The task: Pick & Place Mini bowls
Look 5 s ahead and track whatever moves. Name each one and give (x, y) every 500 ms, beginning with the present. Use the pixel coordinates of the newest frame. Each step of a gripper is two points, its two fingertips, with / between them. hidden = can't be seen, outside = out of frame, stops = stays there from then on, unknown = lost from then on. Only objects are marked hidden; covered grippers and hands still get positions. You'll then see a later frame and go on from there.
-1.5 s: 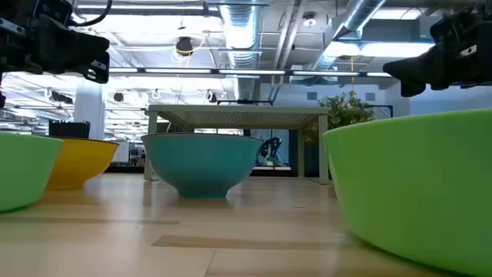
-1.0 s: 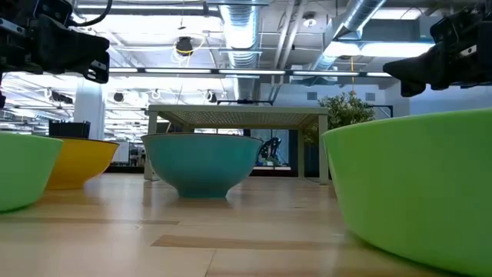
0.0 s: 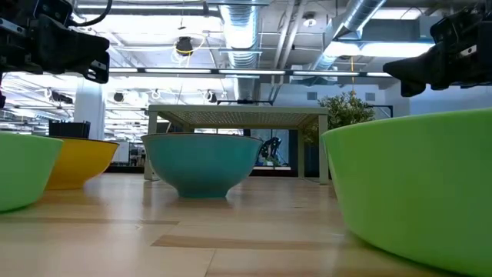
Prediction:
robot's left gripper: (107, 45)/(106, 44) (107, 45)/(106, 44) (107, 45)/(106, 44) (107, 45)/(106, 44) (107, 45)/(106, 44) (107, 45)/(106, 44) (107, 45)/(106, 44) (107, 45)/(106, 44) (107, 32)/(107, 32) (123, 36)/(122, 35) (141, 0)/outside

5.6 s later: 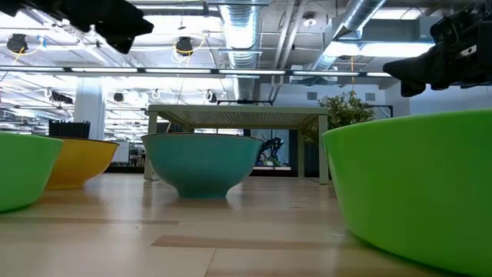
yellow bowl: (71, 162) (71, 162) (71, 162) (71, 162) (75, 152) (102, 132) (142, 106) (182, 80) (179, 89) (181, 93) (181, 94)
robot's left gripper: (151, 28)/(142, 18) (86, 98)/(79, 86) (55, 143)/(48, 134) (57, 159)/(50, 153) (69, 150)/(67, 149) (106, 79)/(105, 79) outside (182, 72)/(182, 72) (179, 86)/(179, 87) (179, 89)/(178, 90) (182, 86)/(181, 87)
robot's right gripper: (384, 69)/(383, 69) (384, 59)/(383, 60) (383, 36)/(383, 36) (370, 22)/(365, 30) (333, 37)/(330, 46) (324, 51)/(322, 60) (323, 48)/(321, 57) stops

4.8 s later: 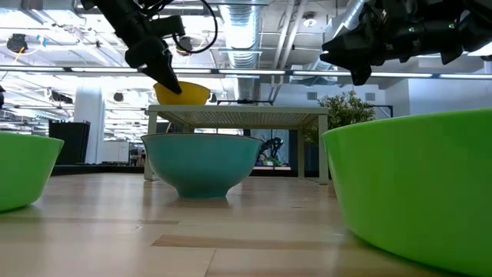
teal bowl: (202, 163) (202, 163) (202, 163) (202, 163) (202, 163) (201, 161) (211, 156) (236, 119) (251, 81) (264, 72) (282, 83)
robot's left gripper: (179, 89)/(178, 90) (194, 69)/(194, 70) (192, 26)/(187, 18) (177, 46)/(170, 40) (176, 44)/(171, 37) (177, 43)/(171, 37) (177, 44)/(171, 37) (177, 43)/(171, 37) (181, 36)/(175, 28) stops
robot's right gripper: (321, 48)/(319, 56) (320, 55)/(318, 63) (313, 72)/(310, 80) (298, 32)/(291, 46) (244, 91)/(242, 104) (231, 145)/(233, 153) (233, 155)/(235, 160) (246, 125)/(247, 125) (257, 51)/(257, 51) (286, 76)/(286, 76) (302, 87)/(302, 88)

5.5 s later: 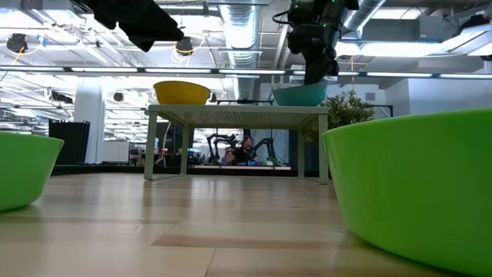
green plastic bowl: (18, 172) (18, 172) (18, 172) (18, 172) (18, 172) (18, 172) (18, 172) (18, 172) (18, 172) (18, 172) (14, 160)
robot's left gripper: (181, 36)/(175, 28) (181, 36)/(175, 28) (182, 37)/(177, 30) (183, 35)/(178, 28) (177, 30)/(172, 20) (167, 7)/outside (120, 31)/(109, 10) outside outside outside outside
robot's right gripper: (306, 88)/(307, 89) (305, 87)/(307, 90) (295, 79)/(297, 84) (304, 27)/(303, 36) outside (347, 45)/(335, 56) (337, 42)/(325, 52) (334, 46)/(322, 55) (333, 48)/(321, 55) (328, 36)/(315, 42) (328, 36)/(315, 42)

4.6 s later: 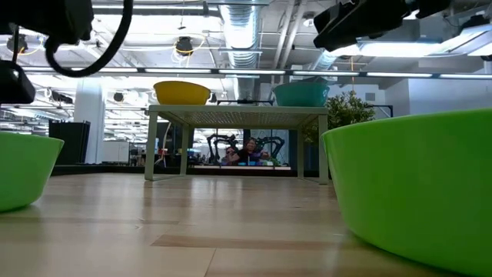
green plastic bowl: (18, 172) (13, 158) (10, 171) (96, 128) (182, 85) (229, 76) (236, 89) (234, 94) (237, 96) stops
robot's left gripper: outside outside outside (104, 26)/(104, 26) (198, 44)/(198, 44) (226, 74)/(226, 74) (227, 84)/(227, 84) (233, 82)/(232, 83) (244, 80)/(244, 81) (248, 73)/(248, 73) (237, 19)/(237, 17)

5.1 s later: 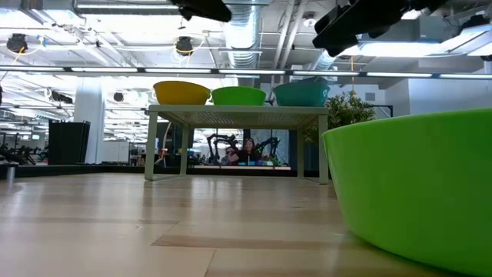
teal bowl: hidden hidden hidden hidden hidden (368, 130) (332, 42) (306, 26) (305, 66) (304, 77) (305, 85)
robot's left gripper: (227, 18)/(227, 16) (203, 52)/(202, 50) (202, 60)/(199, 56) (203, 58)/(200, 54) (205, 54)/(202, 50) stops
robot's right gripper: (326, 33)/(314, 42) (331, 75)/(320, 84) (386, 72)/(373, 87) (432, 113)/(413, 124) (435, 168)/(417, 172) (402, 131)/(400, 132) (340, 8)/(338, 9) (305, 18)/(305, 18) (303, 68)/(302, 68) (305, 74)/(304, 74) (305, 84)/(304, 84)

